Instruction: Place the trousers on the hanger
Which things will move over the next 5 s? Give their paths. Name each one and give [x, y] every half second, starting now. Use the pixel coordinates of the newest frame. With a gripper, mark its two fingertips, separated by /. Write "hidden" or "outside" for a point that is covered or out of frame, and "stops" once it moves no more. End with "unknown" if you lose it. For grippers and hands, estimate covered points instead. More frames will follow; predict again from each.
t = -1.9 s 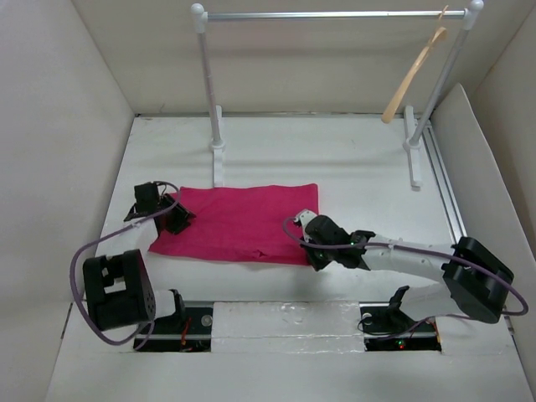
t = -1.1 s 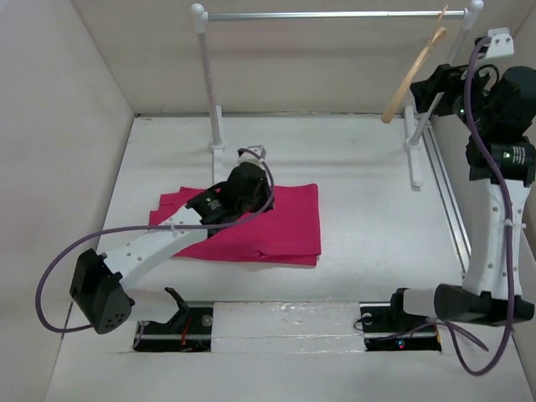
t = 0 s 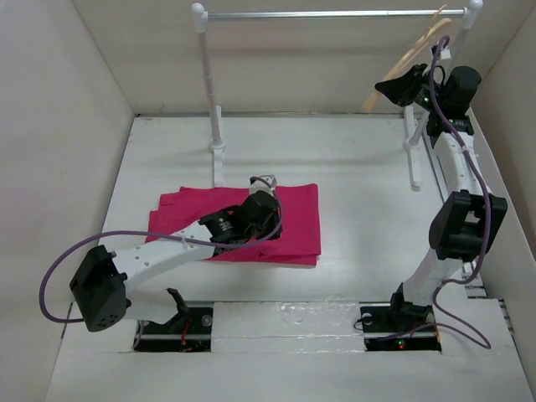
pink trousers: [240, 224] [240, 224] [240, 224] [240, 224] [240, 224] [240, 224] [240, 224] [240, 224] [242, 223] [258, 218] [295, 216]
wooden hanger: [409, 61] [399, 58] [392, 85] [359, 160] [347, 192] [337, 216] [330, 227] [324, 230] [319, 228] [313, 231] [296, 228]
robot's left gripper: [278, 227]/[281, 228] [291, 195]/[305, 196] [318, 152]/[337, 153] [332, 166]/[351, 167] [335, 181]/[348, 180] [330, 209]/[332, 209] [324, 224]/[327, 224] [315, 221]/[318, 220] [312, 219]/[315, 218] [306, 222]/[309, 221] [284, 218]/[287, 217]
robot's right gripper: [378, 85]/[380, 84] [383, 95]/[383, 95] [377, 128]/[377, 128] [354, 197]/[354, 197] [345, 222]/[345, 222] [344, 241]/[355, 232] [336, 227]/[337, 227] [315, 231]/[320, 229] [309, 230]/[309, 230] [332, 208]/[332, 208] [378, 208]/[378, 208]

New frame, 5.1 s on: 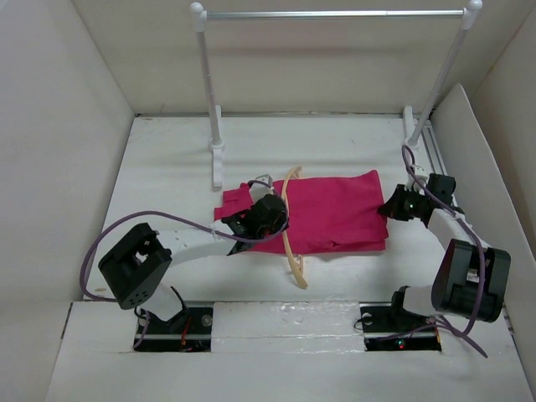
pink trousers: [304, 215] [297, 216] [292, 208] [287, 188] [284, 178] [289, 137] [333, 120] [403, 99] [398, 91] [405, 84] [407, 95]
wooden hanger: [291, 227] [289, 228] [287, 210] [288, 176] [287, 170] [293, 138] [338, 108] [402, 73] [402, 65] [405, 57] [414, 66]
robot's left gripper: [283, 218]/[286, 217] [285, 217]/[288, 216] [292, 186]/[295, 185] [295, 150]/[299, 150] [293, 154]/[297, 154] [279, 129]/[302, 125] [240, 121]/[274, 115] [230, 197]/[261, 192] [233, 209]/[263, 202] stops
robot's right gripper: [379, 209]/[379, 209] [372, 212]/[372, 212] [350, 196]/[367, 190] [289, 205]/[299, 184] [264, 196]/[270, 187] [267, 180]/[268, 180] [318, 126]/[319, 126] [374, 82]/[374, 83] [378, 70]/[378, 71] [385, 62]/[385, 63] [394, 72]/[395, 74]

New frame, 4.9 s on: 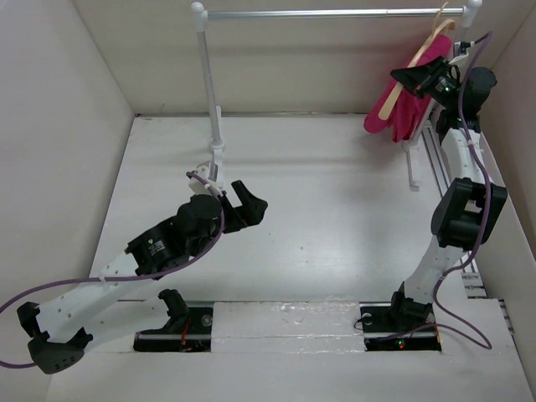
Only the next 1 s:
pink trousers: [409, 93] [399, 106] [407, 100]
robot's left gripper: [236, 209]/[266, 203] [240, 203]/[271, 196] [236, 190]/[267, 182]
robot's right gripper: [393, 70]/[393, 71] [415, 70]/[428, 74] [385, 154]/[406, 153]

